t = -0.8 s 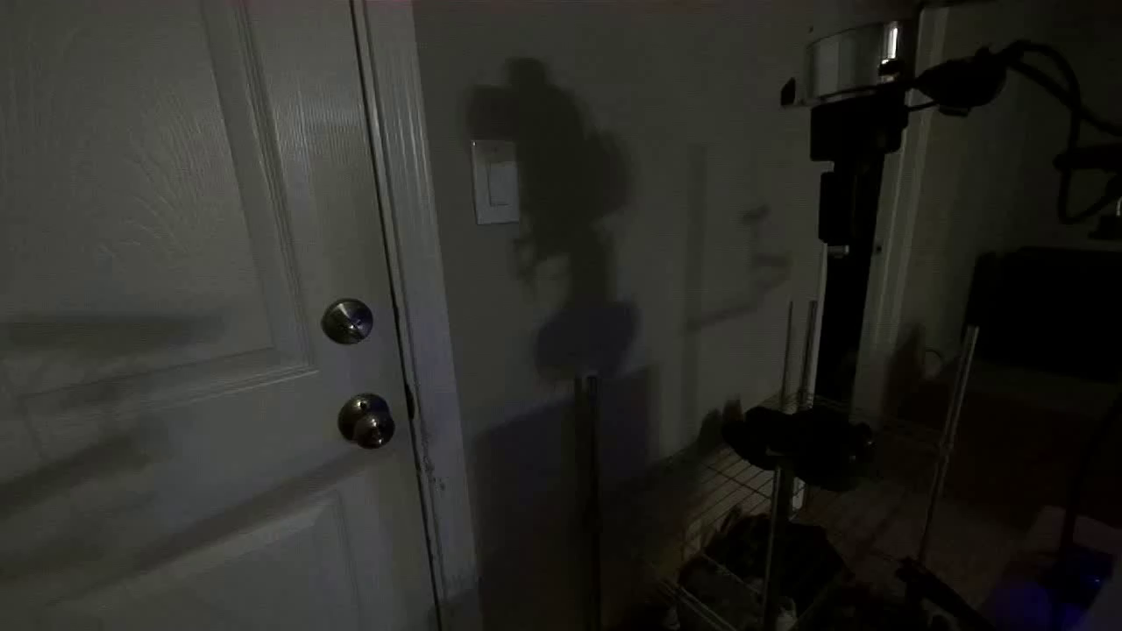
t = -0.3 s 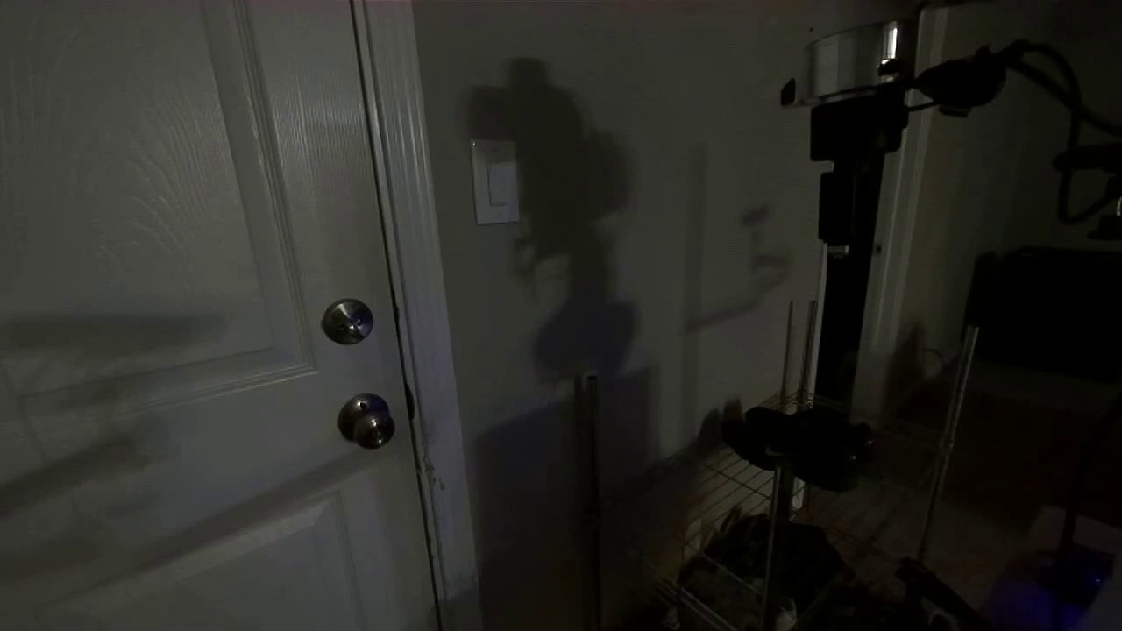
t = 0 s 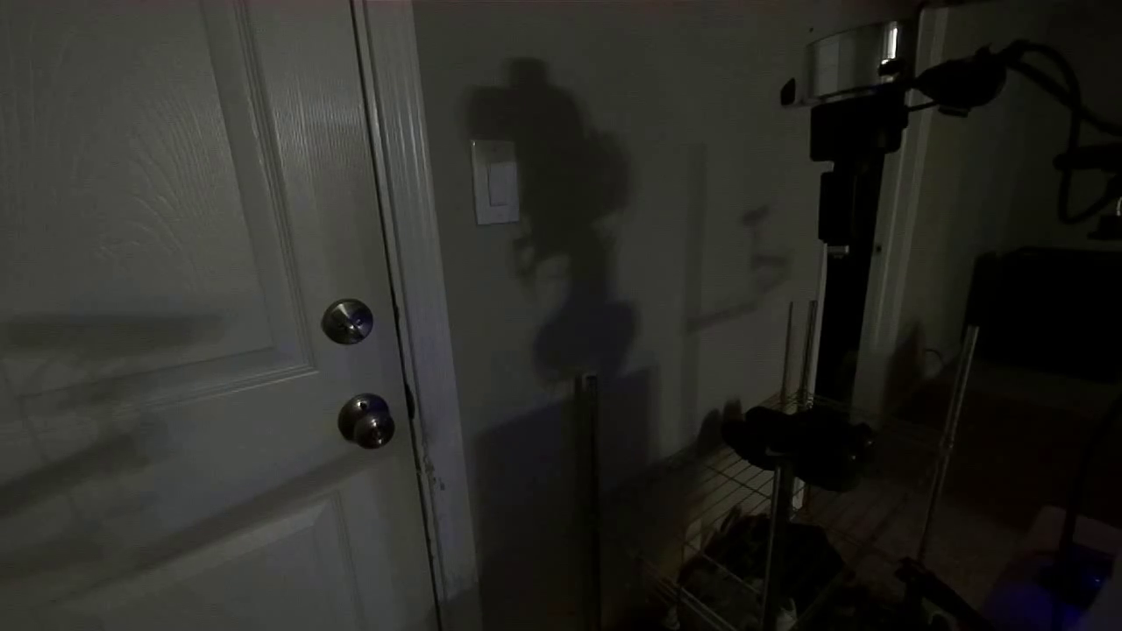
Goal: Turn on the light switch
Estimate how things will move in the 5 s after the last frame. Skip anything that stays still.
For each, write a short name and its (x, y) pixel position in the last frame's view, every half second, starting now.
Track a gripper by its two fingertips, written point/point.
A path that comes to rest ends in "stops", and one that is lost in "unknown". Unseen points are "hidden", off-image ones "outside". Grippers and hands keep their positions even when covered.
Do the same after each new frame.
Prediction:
gripper: (858, 262)/(840, 281) (823, 252)/(801, 270) (738, 208)/(702, 219) (663, 187)/(617, 191) (664, 183)/(618, 186) (663, 183)/(617, 187) (635, 193)/(586, 196) (587, 187)/(533, 191) (551, 186)/(523, 189) (520, 178)/(520, 178) (508, 167)/(507, 167)

